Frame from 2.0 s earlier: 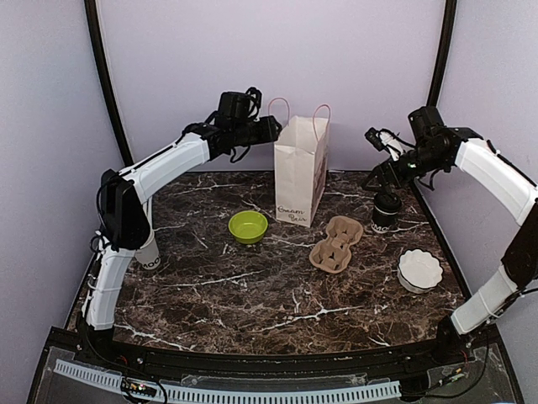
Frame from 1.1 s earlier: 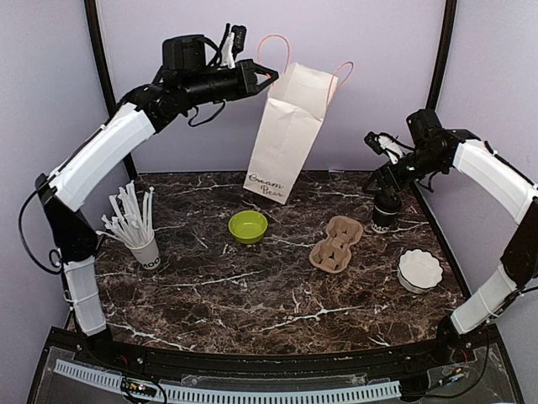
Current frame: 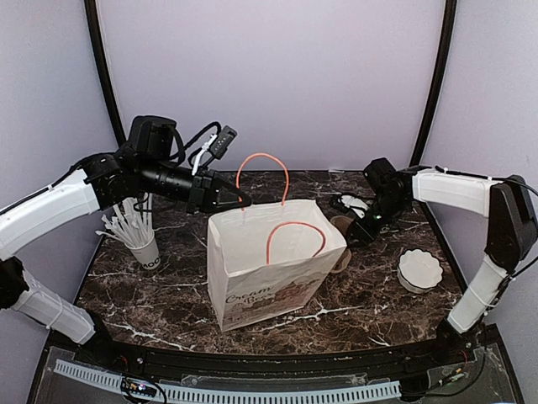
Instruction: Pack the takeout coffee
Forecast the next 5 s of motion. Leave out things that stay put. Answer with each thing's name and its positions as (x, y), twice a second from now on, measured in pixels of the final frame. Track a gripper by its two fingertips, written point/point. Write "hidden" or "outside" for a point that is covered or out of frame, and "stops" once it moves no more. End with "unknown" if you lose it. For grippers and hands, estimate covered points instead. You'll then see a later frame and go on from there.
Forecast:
white paper bag with orange handles: (271, 263) (246, 260) stops
brown cardboard cup carrier: (336, 244) (339, 245) (345, 247) (348, 247) (349, 247) (348, 245) (347, 244) (350, 235) (343, 179) (295, 154) (259, 169)
robot's left gripper: (250, 201)/(250, 202) (240, 190)/(248, 203) (196, 157)/(212, 177) (169, 143)/(190, 161) (169, 144)/(191, 161) (168, 144)/(191, 161) (167, 144)/(190, 161) (167, 144)/(190, 161) (182, 154)/(198, 174) (184, 171)/(200, 188) (167, 169)/(183, 184)
robot's right gripper: (345, 245)/(350, 237) (336, 260)/(339, 254) (349, 270)/(350, 266) (363, 246)/(366, 243) (350, 246)/(358, 238) (348, 252)/(356, 245) (344, 249)/(351, 243) (348, 242)/(352, 238) (345, 194)/(348, 190) (311, 143)/(311, 138) (272, 177)/(269, 169)

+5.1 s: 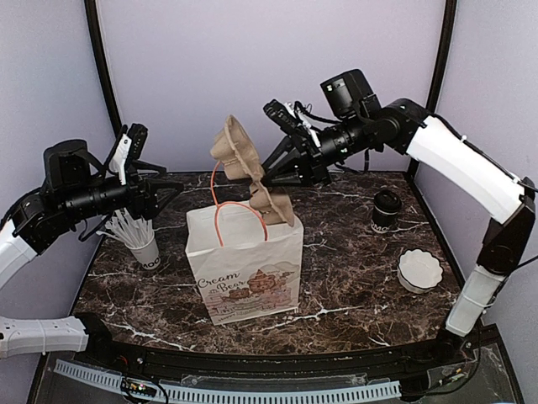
white paper bag with orange handles: (246, 260) (246, 260) (247, 263) (259, 260) (274, 256) (291, 255) (301, 258) (311, 260) (318, 262) stops
brown cardboard cup carrier: (252, 173) (224, 193) (235, 210) (251, 217) (269, 223) (286, 231) hidden hidden hidden hidden hidden
robot's left gripper: (166, 171)/(182, 186) (159, 176)/(177, 191) (155, 179)/(173, 194) (149, 178)/(169, 193) (151, 188)/(172, 203) (154, 189)/(175, 204) (160, 192)/(180, 207) (163, 198)/(183, 214) (167, 205)/(186, 220) (171, 207)/(190, 223) (195, 174)/(208, 189)
robot's right gripper: (262, 182)/(260, 175) (235, 202)/(232, 194) (246, 221)/(243, 213) (272, 233)/(270, 223) (296, 245)/(293, 235) (300, 236)/(297, 226) (315, 242)/(312, 232) (322, 254)/(319, 244) (318, 280)/(314, 271) (317, 289)/(311, 271) (320, 265)/(311, 241)

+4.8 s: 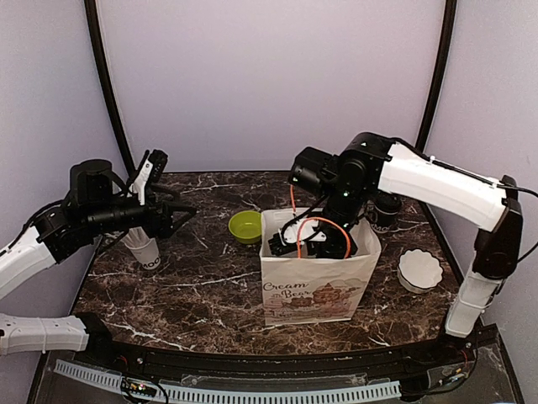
white paper bag with orange handles: (317, 267) (316, 265) (316, 263) (317, 276) (318, 323) (316, 285) (316, 265) (314, 256) (312, 247) (314, 238) (322, 239)
robot's left gripper: (179, 195)/(195, 210) (254, 163)/(267, 182) (303, 169)/(308, 175) (343, 219)/(344, 220) (336, 290)/(336, 292) (311, 210)/(313, 214) (291, 168)/(309, 192) (281, 157)/(299, 179) (306, 169)/(315, 178) (317, 149)/(317, 149) (307, 141)/(309, 143)
robot's right gripper: (320, 277)/(312, 255) (341, 226)/(331, 195) (371, 197)/(370, 170) (374, 174)/(383, 159) (367, 178)/(375, 163) (366, 185)/(374, 171) (373, 188)/(377, 171) (365, 251)/(347, 217) (323, 245)/(318, 232) (320, 181)/(320, 181) (318, 189)/(318, 188)

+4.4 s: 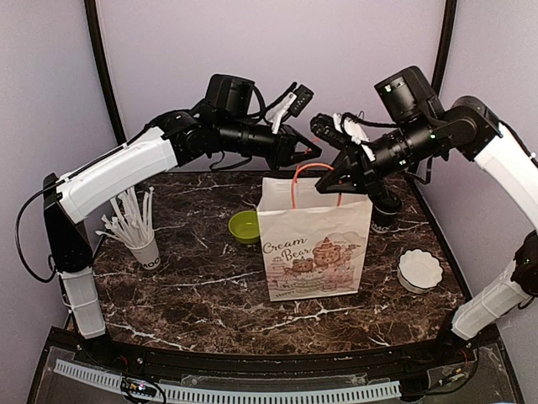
white paper bag with orange handles: (314, 238) (321, 239) (328, 240) (331, 240) (329, 240) (315, 243) (291, 247) stops
robot's left gripper: (318, 152)/(319, 153) (309, 137)/(310, 138) (283, 152)/(301, 170) (256, 162)/(271, 182) (239, 184)/(254, 204) (236, 186)/(251, 207) (230, 183)/(247, 204) (215, 181)/(233, 203) (212, 187)/(231, 210) stops
robot's right gripper: (318, 189)/(318, 189) (318, 183)/(318, 183) (333, 209)/(331, 177) (381, 160)/(389, 140) (392, 228)/(401, 218) (358, 261)/(362, 251) (353, 261)/(356, 251) (375, 190)/(389, 174) (380, 198)/(395, 182) (383, 204)/(396, 192) (383, 205)/(394, 194)

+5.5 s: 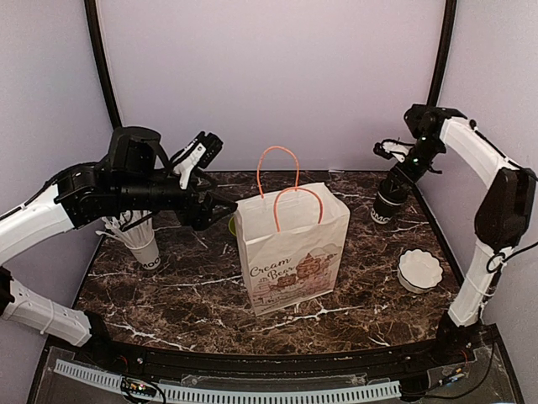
white paper bag with orange handles: (291, 247) (291, 247) (291, 247) (292, 251) (298, 248) (301, 255) (307, 278) (309, 291) (310, 298) stops
brown cardboard cup carrier: hidden hidden hidden hidden hidden (293, 273) (294, 282) (298, 284) (304, 288) stops
black lidded coffee cup: (388, 201) (379, 152) (343, 157) (305, 194) (305, 225) (312, 256) hidden hidden (329, 286) stops
robot's left gripper: (218, 185)/(236, 207) (240, 166)/(258, 185) (268, 170)/(277, 178) (290, 174)/(290, 175) (294, 165)/(306, 179) (247, 150)/(267, 170) (242, 154)/(262, 171) (245, 175)/(262, 191) (249, 186)/(264, 202) (254, 191)/(267, 207) (259, 199)/(270, 214)
robot's right gripper: (389, 194)/(400, 183) (398, 153)/(405, 135) (375, 159)/(372, 134) (328, 194)/(324, 166) (321, 233)/(313, 201) (331, 261)/(316, 227) (338, 294)/(322, 261) (337, 301)/(320, 272) (351, 308)/(335, 280) (345, 303)/(332, 275) (340, 294)/(330, 265)

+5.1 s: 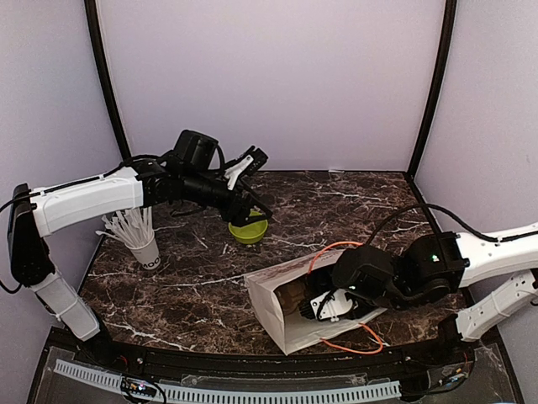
white paper bag with orange handles: (313, 300) (314, 296) (311, 278) (302, 254) (300, 247) (300, 247) (302, 249) (305, 253) (306, 253) (306, 253) (313, 274)
robot's left gripper: (260, 201)/(271, 215) (261, 206)/(271, 221) (258, 204)/(269, 218) (246, 183)/(257, 194) (235, 173)/(246, 180) (233, 171)/(244, 177) (235, 174)/(243, 182) (244, 160)/(250, 170) (278, 146)/(287, 153) (300, 164)/(300, 164) (314, 224)/(314, 225)
robot's right gripper: (338, 294)/(329, 266) (336, 295)/(327, 266) (327, 286)/(319, 257) (319, 271)/(314, 245) (317, 264)/(315, 242) (317, 268)/(316, 243) (312, 263)/(309, 236) (308, 248)/(304, 217) (317, 223)/(312, 189) (360, 160)/(367, 127) (379, 171)/(392, 148)

